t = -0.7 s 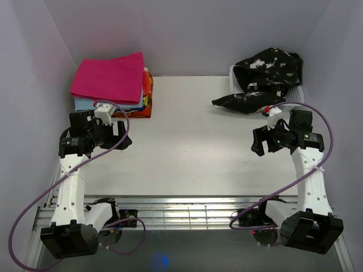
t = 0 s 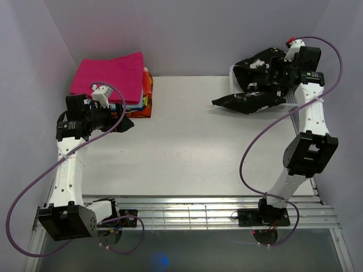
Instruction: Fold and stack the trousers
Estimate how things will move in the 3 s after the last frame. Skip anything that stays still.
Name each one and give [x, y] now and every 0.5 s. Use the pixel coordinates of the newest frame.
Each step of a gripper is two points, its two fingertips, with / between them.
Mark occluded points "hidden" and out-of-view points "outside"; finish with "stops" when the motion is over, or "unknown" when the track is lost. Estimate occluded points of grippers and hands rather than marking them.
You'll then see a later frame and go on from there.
black trousers with white splotches: [263, 80] [263, 80] [263, 81] [261, 84] [257, 72] [253, 69] [223, 121]
white plastic basket: [267, 88] [267, 88] [267, 88] [263, 91] [260, 96] [259, 98] [260, 107]
robot's left gripper: [118, 122]/[133, 124] [120, 128]/[135, 128] [121, 133]/[136, 132] [120, 129]/[135, 127] [119, 128]/[134, 126] [117, 125]/[133, 124] [116, 123]/[132, 123]
robot's right gripper: [267, 78]/[285, 77] [260, 85]/[276, 86] [264, 90]/[265, 90] [277, 59]/[277, 59] [280, 25]/[280, 25] [280, 12]/[281, 12] [237, 57]/[237, 56]

